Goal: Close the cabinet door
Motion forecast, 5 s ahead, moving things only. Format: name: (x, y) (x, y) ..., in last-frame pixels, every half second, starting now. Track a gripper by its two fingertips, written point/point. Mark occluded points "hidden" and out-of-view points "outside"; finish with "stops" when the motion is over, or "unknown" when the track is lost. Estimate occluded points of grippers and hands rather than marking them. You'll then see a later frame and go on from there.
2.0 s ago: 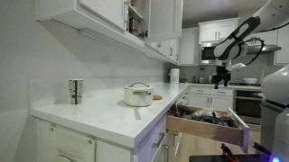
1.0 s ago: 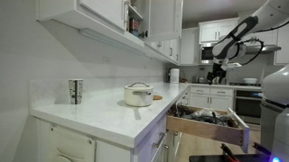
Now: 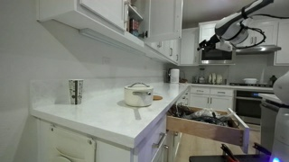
gripper: (206, 51)/(198, 50) (206, 51)/(198, 50) (203, 48)/(196, 47) (202, 42)/(196, 42) (196, 42)/(191, 42) (195, 41)/(191, 42) (193, 39)/(188, 40) (193, 33)/(188, 33) (187, 33)/(183, 33) (183, 35)/(180, 34) (182, 35)/(180, 34)

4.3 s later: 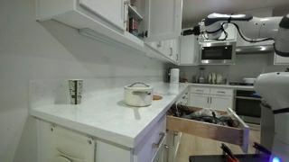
gripper: (183, 34)/(180, 34) (182, 34)/(180, 34) (180, 35)/(179, 35) (179, 35)/(179, 35) (178, 36)/(178, 36) (178, 36)/(178, 36) (180, 35)/(180, 35) (176, 37)/(176, 37) (169, 37)/(169, 37) (168, 37)/(168, 37) (166, 36)/(166, 36)

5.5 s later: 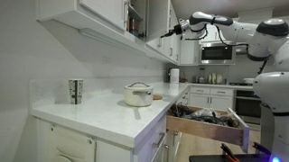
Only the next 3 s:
white cabinet door: (158, 18) (152, 18) (147, 18) (142, 18) (140, 18) (139, 18) (138, 18)
gripper: (160, 36)/(160, 36) (153, 35)/(153, 35) (149, 34)/(149, 34) (148, 35)/(148, 35) (149, 33)/(148, 34) (157, 35)/(156, 37) (169, 36)/(168, 40)

